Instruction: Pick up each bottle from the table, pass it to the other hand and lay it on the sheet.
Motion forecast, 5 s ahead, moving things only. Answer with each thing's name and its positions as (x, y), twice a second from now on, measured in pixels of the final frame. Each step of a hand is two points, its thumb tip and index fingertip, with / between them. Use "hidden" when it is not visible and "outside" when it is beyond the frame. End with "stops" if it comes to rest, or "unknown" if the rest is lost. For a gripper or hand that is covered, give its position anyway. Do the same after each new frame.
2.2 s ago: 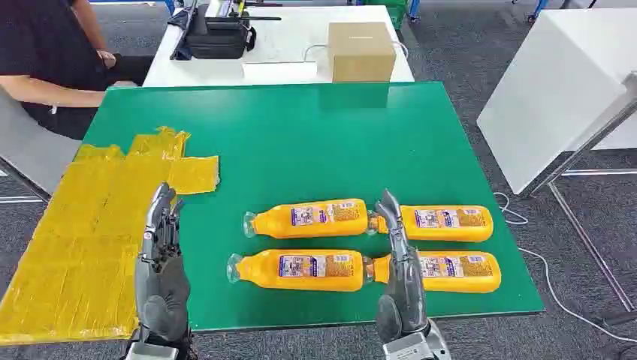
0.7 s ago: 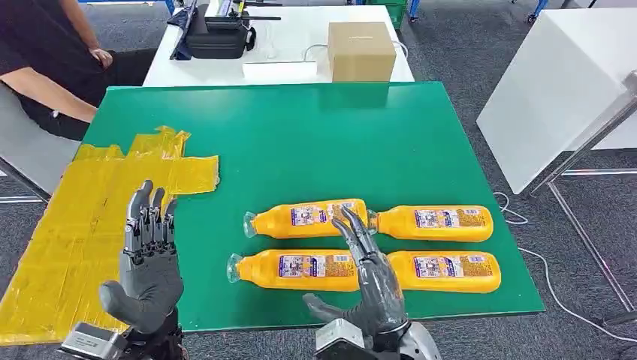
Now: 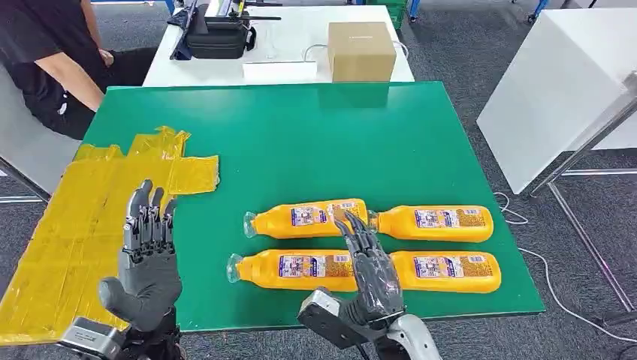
orange juice bottle: (298, 269) (298, 269) (298, 269) (298, 269) (298, 269) (298, 269) (304, 268) (310, 236) (303, 215) (270, 216) (223, 233)
left robot hand: (105, 281)/(134, 192) (103, 279)/(134, 189) (102, 276)/(134, 186) (100, 271)/(134, 181) (96, 264)/(133, 173) (96, 257)/(134, 169) (96, 257)/(131, 170) (132, 257)/(157, 183) (180, 257)/(181, 193) (202, 257)/(181, 196) (191, 257)/(171, 196)
right robot hand: (317, 294)/(336, 221) (317, 288)/(330, 221) (315, 284)/(324, 220) (310, 283)/(312, 225) (303, 284)/(295, 239) (302, 285)/(290, 247) (307, 285)/(297, 250) (310, 264)/(321, 218) (306, 250)/(327, 196) (284, 251)/(292, 196) (249, 265)/(243, 210)

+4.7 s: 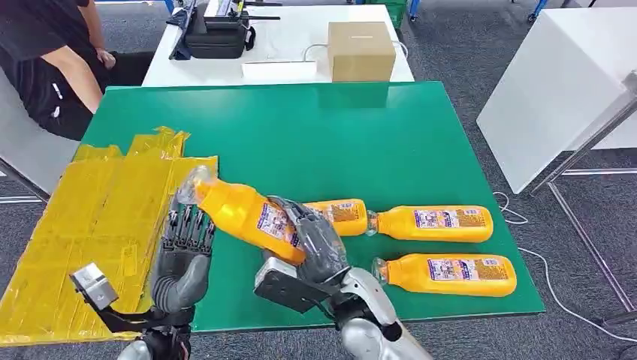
orange juice bottle: (249, 219) (201, 246) (196, 256) (190, 266) (187, 266) (185, 263) (183, 261) (158, 263) (133, 265) (120, 263) (124, 257)
left robot hand: (202, 258)/(176, 197) (182, 256)/(166, 195) (170, 254)/(154, 213) (159, 253)/(141, 230) (153, 251)/(131, 233) (149, 249)/(122, 231) (145, 248)/(113, 230) (151, 263)/(135, 237) (156, 277)/(156, 244) (172, 285)/(174, 241) (190, 279)/(182, 228)
right robot hand: (269, 254)/(270, 198) (231, 275)/(219, 220) (227, 284)/(212, 230) (224, 293)/(205, 241) (234, 299)/(223, 237) (249, 306)/(247, 230) (263, 312)/(271, 223) (284, 301)/(289, 215) (306, 290)/(307, 207) (318, 281)/(317, 202) (316, 277)/(317, 201)

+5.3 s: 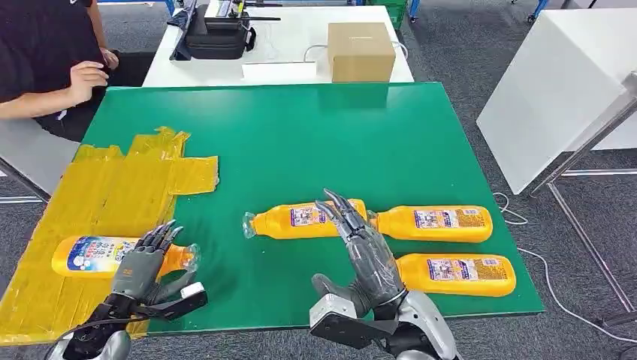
orange juice bottle: (124, 257) (124, 257) (114, 244) (56, 154) (96, 94) (136, 65) stops
orange juice bottle: (308, 219) (308, 219) (308, 219) (308, 219) (308, 219) (314, 220) (314, 209) (289, 190) (259, 189) (226, 211) (210, 219)
orange juice bottle: (431, 223) (431, 223) (431, 223) (431, 223) (431, 223) (436, 223) (447, 224) stops
left robot hand: (191, 272)/(182, 228) (149, 242)/(157, 197) (66, 204)/(105, 143) (48, 192)/(95, 127) (43, 188)/(90, 123) (38, 185)/(84, 121) (41, 189)/(87, 130) (70, 206)/(103, 150) (121, 229)/(128, 166) (148, 229)/(143, 163) (163, 230)/(149, 160)
right robot hand: (316, 277)/(316, 202) (303, 271)/(317, 200) (328, 215)/(336, 163) (325, 205)/(328, 163) (320, 221)/(315, 186) (321, 233)/(316, 203) (324, 229)/(325, 192) (307, 221)/(308, 171) (285, 226)/(285, 163) (259, 245)/(253, 187) (246, 252)/(237, 196)
human hand on the left: (102, 65)/(108, 76) (108, 200)/(92, 219) (91, 222)/(72, 240) (67, 169)/(68, 195) (105, 118)/(114, 142) (124, 61)/(135, 78) (124, 28)/(132, 41) (141, 35)/(149, 46) (108, 2)/(117, 8) (137, 28)/(147, 39) (144, 31)/(156, 45)

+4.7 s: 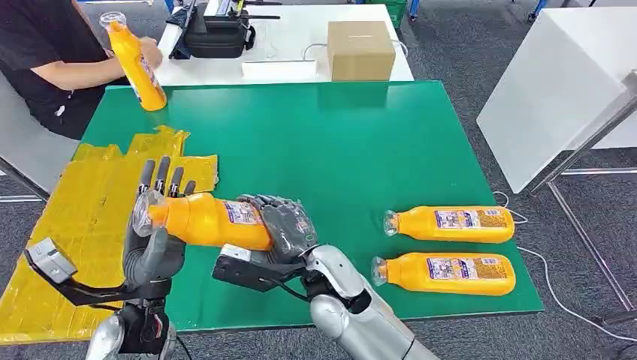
orange juice bottle: (211, 221) (209, 217) (201, 223) (181, 240) (179, 242) (174, 246) (177, 242) (146, 225) (135, 223) (160, 248) (162, 256)
left robot hand: (160, 230)/(150, 161) (165, 231)/(148, 159) (171, 239)/(148, 163) (176, 250)/(155, 173) (172, 252)/(156, 181) (163, 253)/(140, 214) (169, 244)/(141, 210) (167, 231)/(142, 203) (163, 255)/(171, 210) (184, 276)/(197, 238) (193, 286)/(206, 249)
right robot hand: (247, 255)/(239, 198) (244, 250)/(235, 194) (236, 255)/(228, 199) (221, 267)/(211, 211) (219, 268)/(209, 212) (217, 274)/(207, 216) (220, 280)/(218, 210) (262, 242)/(279, 176) (287, 228)/(300, 163) (293, 232)/(305, 166) (292, 236)/(304, 169)
human hand on the left: (151, 40)/(161, 54) (141, 27)/(153, 39) (157, 50)/(167, 60) (152, 49)/(162, 59) (135, 18)/(145, 31) (137, 22)/(148, 34) (136, 19)/(146, 32) (138, 22)/(149, 34) (141, 29)/(150, 39) (142, 31)/(151, 41) (150, 44)/(158, 55)

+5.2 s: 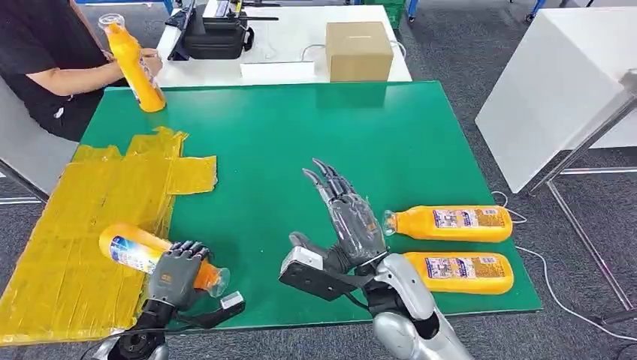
orange juice bottle: (161, 258) (150, 250) (137, 237) (165, 250) (171, 255) (173, 257) (145, 217) (110, 167) (75, 116) (80, 83) (81, 77)
left robot hand: (195, 288)/(208, 252) (198, 277)/(192, 219) (155, 248)/(141, 189) (125, 231)/(102, 183) (79, 241)/(64, 188) (28, 257)/(26, 196) (13, 266)/(16, 194) (8, 273)/(13, 190) (2, 280)/(10, 185) (8, 267)/(22, 179) (15, 260)/(27, 176)
right robot hand: (292, 237)/(304, 170) (291, 243)/(301, 178) (291, 252)/(299, 186) (291, 262)/(299, 196) (307, 284)/(314, 213) (327, 309)/(334, 233) (391, 314)/(404, 245) (467, 314)/(487, 255) (542, 313)/(569, 265) (526, 297)/(553, 253) (487, 288)/(503, 239)
human hand on the left: (152, 50)/(161, 61) (115, 46)/(124, 57) (95, 87)/(102, 97) (103, 103)/(110, 112) (137, 143)/(139, 155) (177, 188)/(173, 204) (150, 172)/(151, 192) (106, 142)/(114, 166) (62, 111)/(78, 139) (78, 96)/(98, 107) (78, 93)/(101, 105)

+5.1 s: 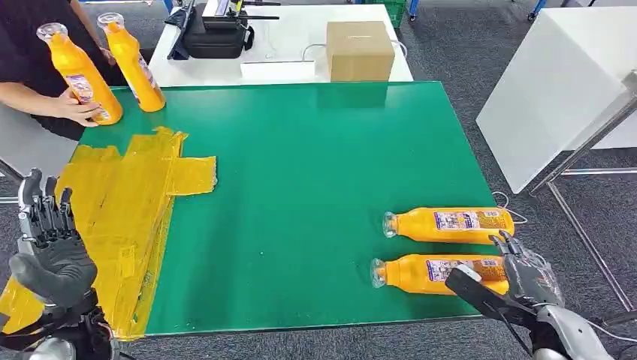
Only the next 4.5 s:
orange juice bottle: (82, 77) (97, 70) (111, 66) (118, 66) stops
orange juice bottle: (446, 273) (446, 273) (450, 275) (445, 271) (407, 249) (353, 216) (299, 182) (254, 174) (222, 205) (197, 229)
left robot hand: (16, 259)/(28, 176) (15, 255)/(28, 175) (14, 250)/(29, 173) (15, 248)/(32, 172) (40, 249)/(50, 176) (102, 246)/(96, 175) (164, 243)/(143, 174) (198, 242)/(167, 175) (192, 243)/(161, 177) (186, 244)/(155, 178)
right robot hand: (478, 286)/(492, 237) (462, 291)/(470, 247) (458, 297)/(465, 259) (459, 296)/(466, 262) (429, 277)/(428, 241) (381, 250)/(377, 207) (332, 222)/(327, 173) (292, 216)/(285, 164) (262, 241)/(255, 190) (239, 262)/(231, 211)
human hand on the left: (78, 93)/(101, 106) (99, 92)/(117, 103) (115, 91)/(129, 103) (115, 93)/(125, 106) (108, 99)/(113, 106) outside outside outside outside outside

